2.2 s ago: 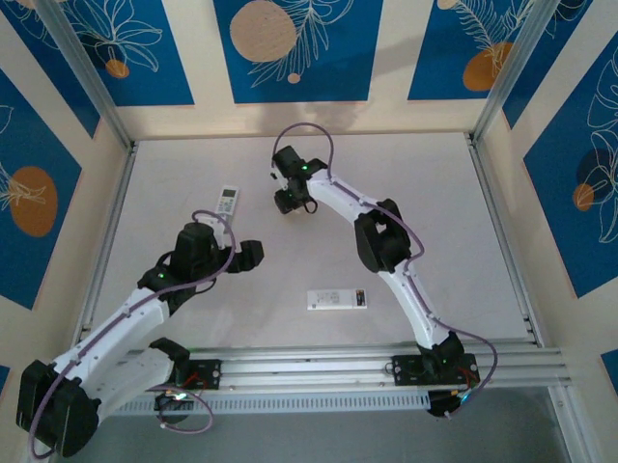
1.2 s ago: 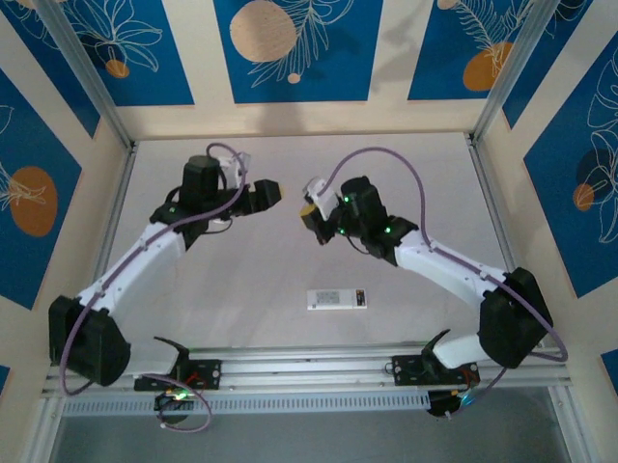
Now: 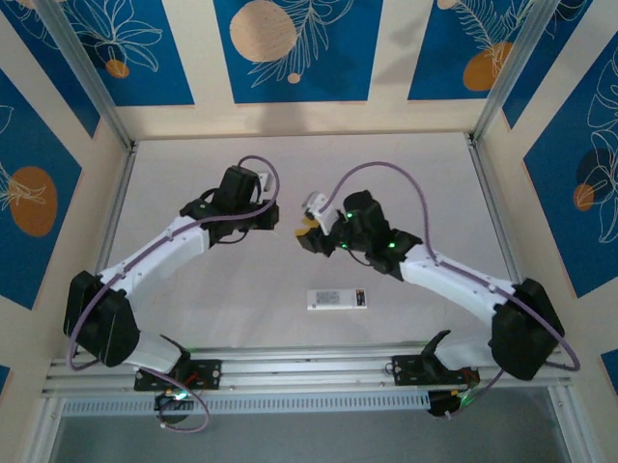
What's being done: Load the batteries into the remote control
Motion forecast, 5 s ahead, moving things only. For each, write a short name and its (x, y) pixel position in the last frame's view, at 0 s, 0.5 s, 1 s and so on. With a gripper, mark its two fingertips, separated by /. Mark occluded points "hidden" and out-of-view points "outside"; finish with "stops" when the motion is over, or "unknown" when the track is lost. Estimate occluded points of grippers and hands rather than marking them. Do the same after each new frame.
white battery cover: (273, 231) (296, 240) (295, 239) hidden hidden (315, 245) (340, 274) (360, 297) stops
robot's left gripper: (276, 214)/(277, 214) (296, 227)/(298, 228) (269, 216)/(296, 222) (207, 232)/(235, 223) (211, 243)/(238, 235) (216, 241)/(241, 234) (223, 239)/(246, 232) stops
robot's right gripper: (296, 232)/(303, 222) (352, 231)/(367, 227) (338, 227)/(360, 215) (286, 248)/(303, 228) (293, 250)/(303, 233) (306, 248)/(311, 232) (369, 295)/(369, 276) (366, 300)/(364, 281) (371, 308)/(369, 288) (369, 308)/(368, 288) (361, 301)/(360, 283)

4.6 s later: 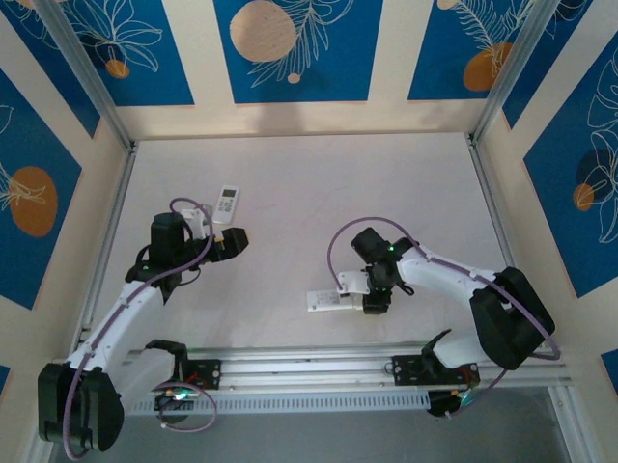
robot's left gripper: (224, 241)/(247, 235) (224, 241)/(247, 235) (224, 241)/(247, 235) (224, 241)/(247, 235) (224, 241)/(247, 235) (224, 242)/(247, 236) (224, 242)/(247, 236) (259, 271)/(279, 268) (292, 300)/(305, 300) (304, 302)/(312, 302) (305, 298)/(312, 298)
robot's right gripper: (369, 307)/(367, 288) (362, 301)/(360, 282) (366, 301)/(363, 282) (368, 303)/(365, 284) (366, 304)/(362, 285) (364, 306)/(360, 285) (355, 294)/(357, 272) (361, 284)/(375, 286) (361, 293)/(370, 294) (360, 296)/(367, 297) (357, 299)/(364, 300)

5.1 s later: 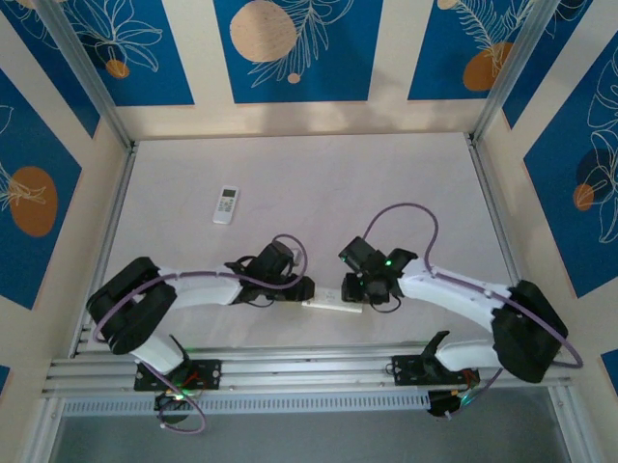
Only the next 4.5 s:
white battery cover: (353, 303) (353, 303) (353, 303) (320, 289) (281, 296) hidden hidden hidden hidden hidden
long white remote control: (332, 300) (332, 300) (331, 299) (304, 277) (271, 280) (241, 263) (235, 240) (241, 237) (248, 238) (254, 239)
robot's left gripper: (298, 290)/(312, 290) (241, 243)/(263, 237) (243, 260)/(264, 252) (248, 267)/(264, 255) (257, 260)/(265, 253) (240, 242)/(245, 240) (225, 216)/(231, 217) (256, 217)/(271, 222) (185, 213)/(223, 212) (171, 228)/(204, 225)
robot's right gripper: (350, 294)/(364, 295) (323, 293)/(339, 268) (334, 309)/(338, 288) (305, 285)/(315, 274) (264, 281)/(276, 274) (257, 268)/(273, 264) (299, 260)/(316, 256) (323, 262)/(342, 258) (406, 221)/(439, 229) (392, 219)/(423, 220)

